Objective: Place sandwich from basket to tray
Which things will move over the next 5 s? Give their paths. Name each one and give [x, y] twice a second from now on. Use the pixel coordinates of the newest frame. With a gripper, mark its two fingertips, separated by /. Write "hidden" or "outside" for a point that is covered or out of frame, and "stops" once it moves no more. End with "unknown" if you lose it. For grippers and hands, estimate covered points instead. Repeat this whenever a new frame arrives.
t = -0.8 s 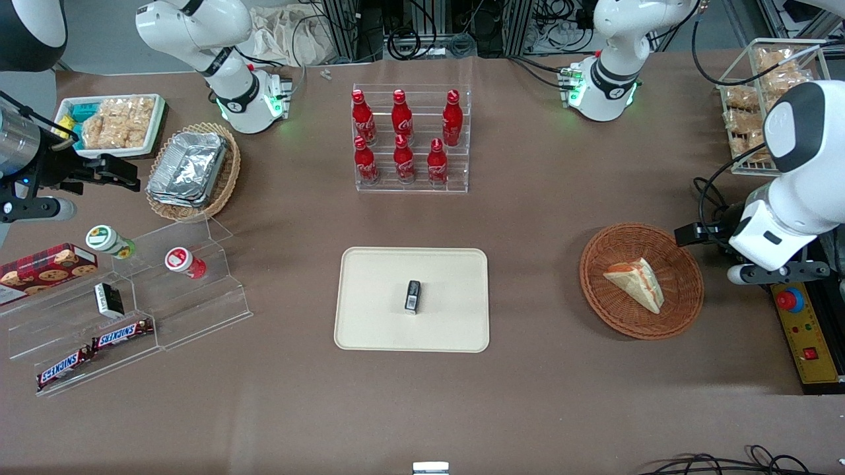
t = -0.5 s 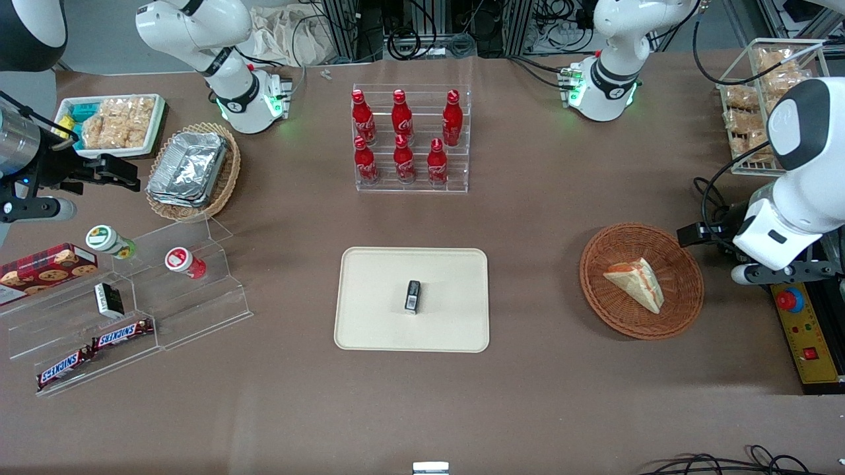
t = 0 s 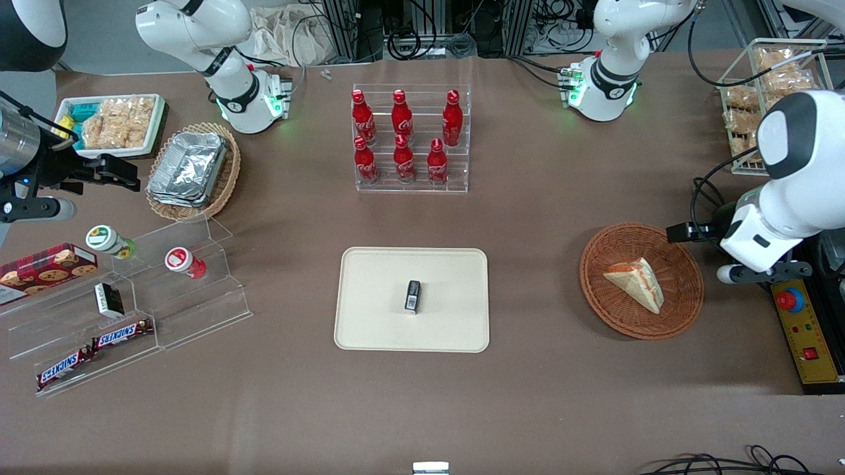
triangular sandwich: [636, 284] [636, 284] [636, 284] [636, 284] [636, 284] [636, 283] [645, 271] [632, 263] [557, 267] [513, 275] [486, 285]
gripper: [670, 246]/[713, 242] [658, 272]/[691, 258] [650, 291]/[672, 267] [646, 296]/[665, 271] [641, 291]/[659, 266] [640, 287]/[653, 268] [643, 274]/[647, 269] [653, 253]/[658, 248] [560, 250]/[566, 248] [498, 259]/[504, 259] [482, 272]/[487, 272]

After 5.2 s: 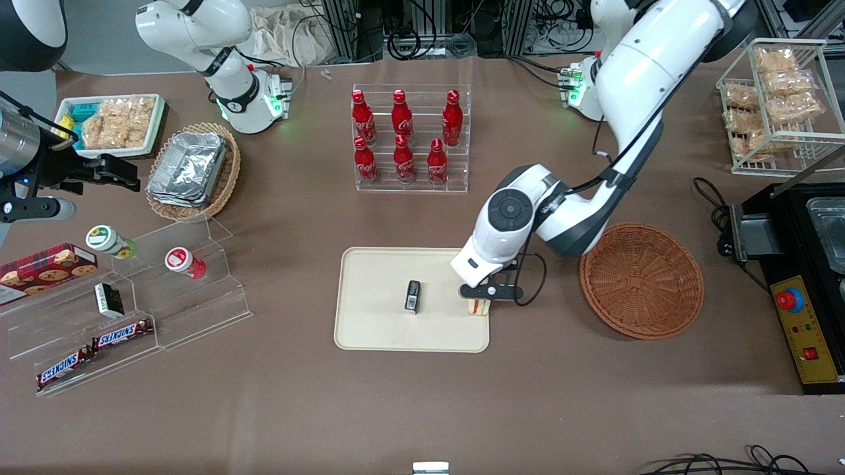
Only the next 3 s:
gripper: [478, 276]/[484, 276] [467, 281]/[480, 281] [466, 283]/[502, 280] [535, 284]/[577, 273] [624, 252]/[671, 237] [646, 242]/[695, 230] [695, 222]/[747, 216]

